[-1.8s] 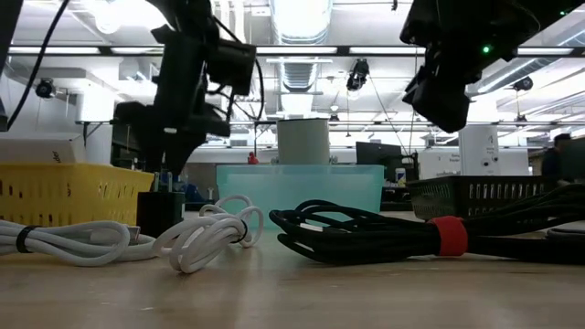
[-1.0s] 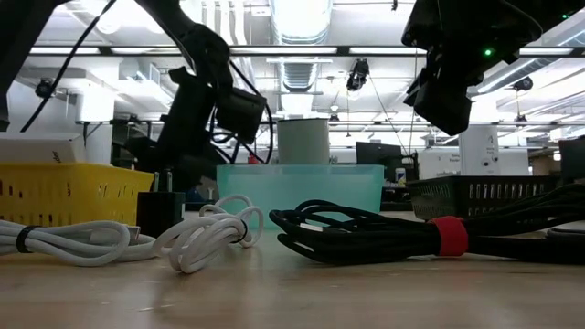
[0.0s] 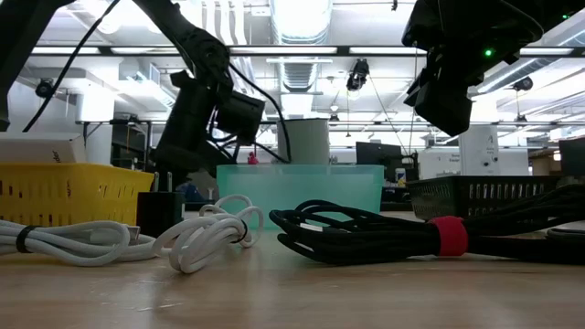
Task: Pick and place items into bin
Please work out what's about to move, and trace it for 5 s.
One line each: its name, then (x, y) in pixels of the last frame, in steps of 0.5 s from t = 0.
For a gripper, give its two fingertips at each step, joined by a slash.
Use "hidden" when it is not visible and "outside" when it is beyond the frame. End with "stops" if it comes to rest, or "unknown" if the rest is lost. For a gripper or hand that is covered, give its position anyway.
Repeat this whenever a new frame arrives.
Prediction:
white and green card reader box: hidden hidden hidden hidden hidden hidden hidden hidden (156, 155) (144, 126) (119, 130)
robot's left gripper: (152, 218)/(152, 218) (151, 218)/(151, 219) (166, 201)/(167, 202) (167, 166)/(171, 167) (126, 196)/(130, 199) (138, 202)/(141, 204) (128, 217)/(129, 219) (134, 204)/(134, 204) (169, 150)/(169, 150) (166, 116)/(166, 116) (125, 118)/(125, 118)

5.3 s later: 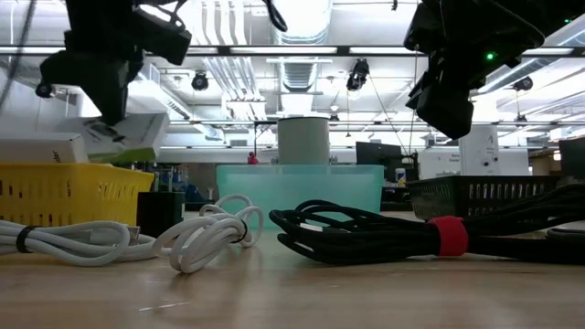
white and green card reader box: (112, 139) (99, 139) (84, 143) (84, 148) (76, 144) (80, 137) (78, 135) (73, 155) (74, 159) (53, 152) (38, 151)
yellow basket: (69, 197) (69, 197) (69, 197) (69, 197) (64, 195) (62, 195) (62, 195) (59, 195) (58, 195) (52, 194) (48, 193)
plain white box: (40, 160) (40, 160) (40, 160) (40, 160) (19, 153) (11, 151) (11, 151) (13, 152) (8, 152) hidden hidden
robot's left gripper: (117, 124)/(117, 124) (103, 123)/(103, 123) (90, 125)/(89, 126) (95, 122)/(82, 134) (88, 116)/(55, 132) (106, 109)/(81, 122) (112, 108)/(87, 116) (94, 125)/(64, 146) (89, 129)/(53, 149) (73, 129)/(28, 140) (66, 129)/(16, 138)

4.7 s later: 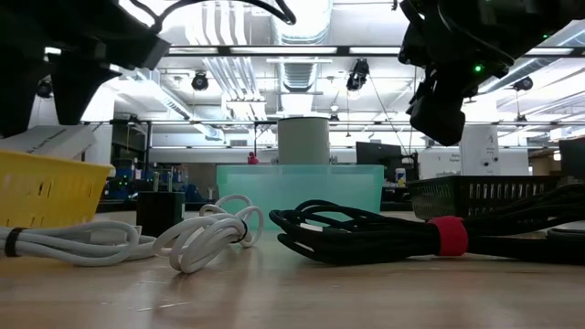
white and green card reader box: (38, 152) (41, 149) (51, 140) (50, 133) (46, 129) (43, 124) (50, 119) (86, 112) (168, 97) (211, 83) (213, 85)
robot's left gripper: (65, 130)/(14, 139) (61, 129)/(21, 134) (52, 127)/(50, 127) (56, 122)/(56, 122) (43, 111)/(43, 111) (37, 109)/(37, 109) (41, 108)/(41, 108) (90, 99)/(90, 99) (175, 70)/(175, 70) (200, 65)/(200, 65) (202, 65)/(202, 65)
robot's right gripper: (408, 112)/(410, 106) (408, 112)/(410, 106) (401, 95)/(405, 92) (399, 69)/(404, 66) (400, 61)/(405, 59) (408, 68)/(412, 67) outside (288, 21)/(289, 53) (232, 25)/(245, 53) (228, 45)/(242, 64) (236, 64)/(237, 65)

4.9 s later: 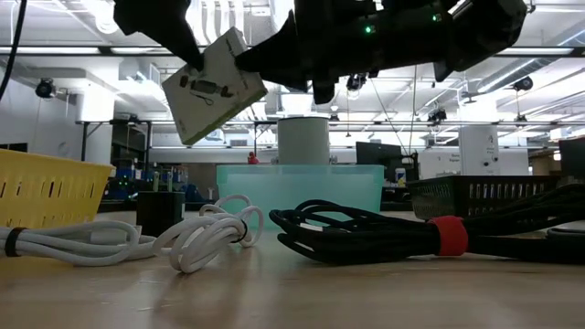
white and green card reader box: (215, 86) (207, 80) (199, 74) (195, 65) (193, 55) (172, 46) (46, 57) (15, 97) (4, 149) (3, 160) (2, 160)
robot's left gripper: (202, 65)/(202, 65) (193, 60)/(192, 63) (168, 44)/(159, 42) (166, 48)/(151, 42) (156, 62)/(151, 61) (126, 50)/(123, 48) outside outside outside (131, 81)/(102, 75) (190, 130)/(174, 128)
robot's right gripper: (236, 62)/(238, 65) (236, 66)/(237, 67) (230, 57)/(231, 57) (229, 47)/(229, 48) (229, 36)/(229, 37) (244, 59)/(245, 62) (254, 72)/(255, 75) (255, 75)/(256, 77) (255, 76)/(256, 77) (263, 82)/(265, 81) (292, 100)/(292, 98)

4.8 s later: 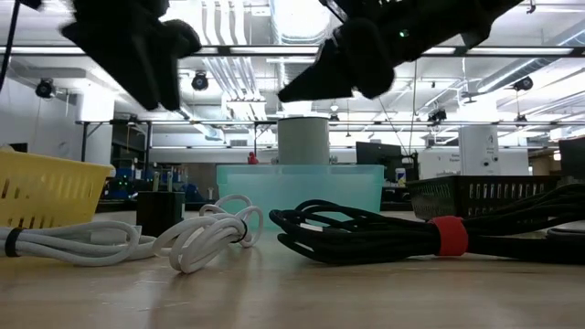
black wall charger: (161, 212) (161, 212) (161, 212) (161, 212) (167, 180) (206, 82) (234, 24) (254, 13) (275, 14) (289, 11) (307, 13)
robot's left gripper: (176, 109)/(158, 106) (185, 156)/(166, 156) (182, 187)/(151, 193) (180, 210)/(145, 223) (176, 212)/(158, 217) (226, 63)/(215, 53) (235, 20)/(231, 9) (263, 9)/outside (278, 20)/(280, 8) (298, 11)/outside (298, 8)/outside
robot's right gripper: (278, 98)/(279, 97) (306, 91)/(305, 89) (311, 99)/(310, 97) (314, 103)/(313, 100) (315, 104)/(314, 101) (311, 92)/(311, 88) (309, 29)/(309, 21) (289, 24)/outside (286, 20)/outside (287, 19)/outside (290, 16)/outside

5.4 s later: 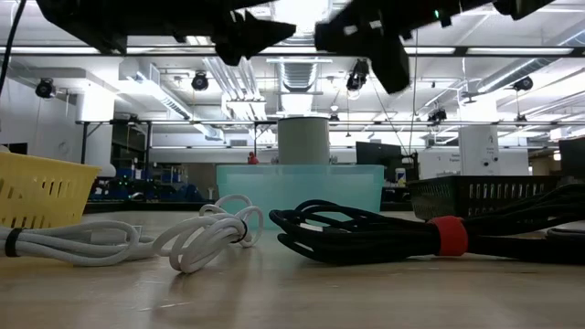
black wall charger: (335, 37) (442, 104) (476, 146) hidden hidden hidden hidden hidden hidden hidden hidden
small white coiled cable: (208, 235) (208, 235) (208, 235) (208, 235) (208, 235) (208, 235) (208, 235) (216, 223) (251, 166) (287, 108) (307, 117)
robot's left gripper: (293, 25)/outside (287, 38)/(287, 11) (286, 41)/(287, 15) (284, 58)/(278, 34) (261, 93)/(204, 63) (274, 190)/(214, 185) (264, 199)/(224, 197) (247, 210)/(224, 209) (224, 196)/(224, 196) (274, 70)/(274, 70) (287, 103)/(289, 104)
robot's right gripper: (323, 50)/(324, 35) (446, 112)/(436, 110) (487, 148)/(472, 148) (486, 156)/(462, 156) (479, 151)/(457, 151) stops

